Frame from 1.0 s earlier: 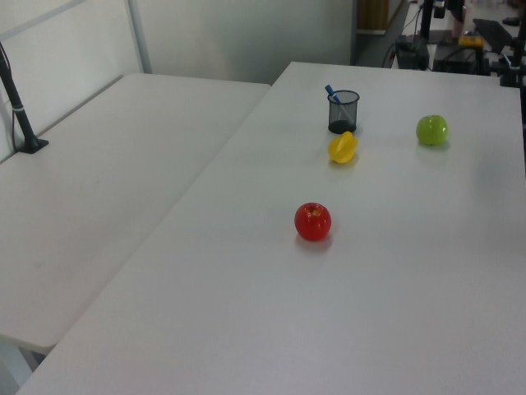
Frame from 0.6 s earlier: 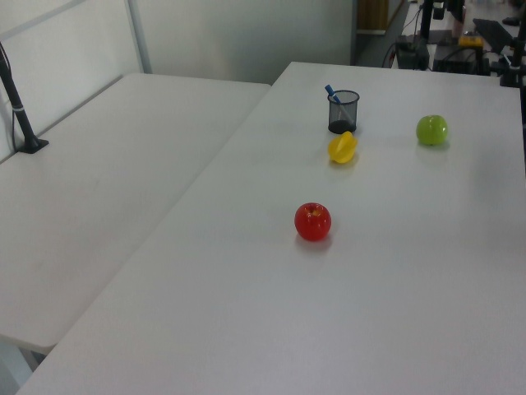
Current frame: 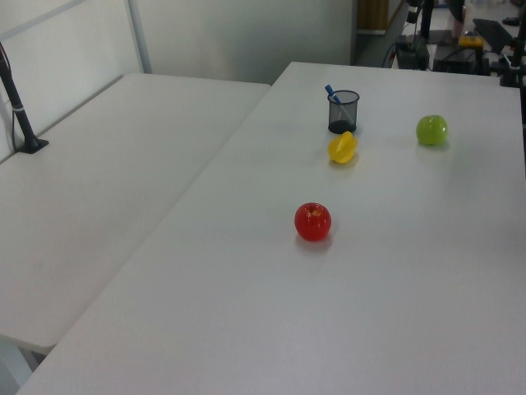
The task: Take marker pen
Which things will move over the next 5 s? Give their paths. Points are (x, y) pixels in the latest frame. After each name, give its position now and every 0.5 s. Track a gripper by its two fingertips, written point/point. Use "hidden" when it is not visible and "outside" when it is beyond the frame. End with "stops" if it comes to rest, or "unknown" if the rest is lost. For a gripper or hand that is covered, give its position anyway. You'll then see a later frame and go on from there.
blue and white marker pen: (340, 108) (340, 108) (340, 108) (340, 108) (340, 108) (340, 108) (340, 108) (340, 108) (340, 108) (339, 99) (342, 69)
gripper: (426, 15)/(411, 22) (394, 18)/(377, 24) (370, 35)/(352, 40) (359, 54)/(342, 60) (352, 57)/(334, 63) (337, 68)/(318, 76) (334, 79)/(319, 87) (329, 87)/(320, 92) (326, 88)/(323, 90) (326, 83)/(323, 85) (331, 44)/(327, 46)

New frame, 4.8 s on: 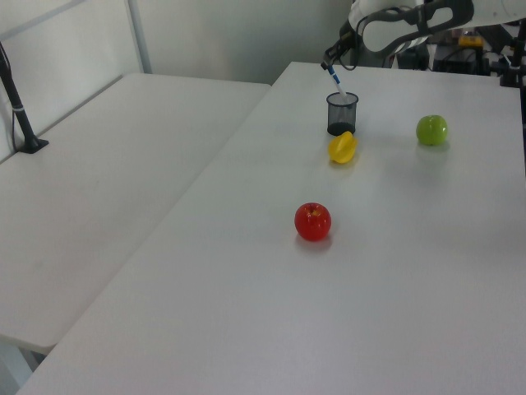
blue and white marker pen: (339, 87) (347, 50) (369, 56) (383, 69) (396, 85) (406, 112) (408, 154) (407, 175) (402, 185) (397, 194) (396, 195)
gripper: (327, 66)/(324, 68) (337, 24)/(333, 25) (354, 29)/(351, 29) (365, 50)/(361, 51) (373, 72)/(370, 72) (379, 102)/(376, 104) (375, 147)/(373, 149) (378, 165)/(376, 168) (375, 173)/(372, 176) (371, 177)/(365, 183) (368, 166)/(359, 176)

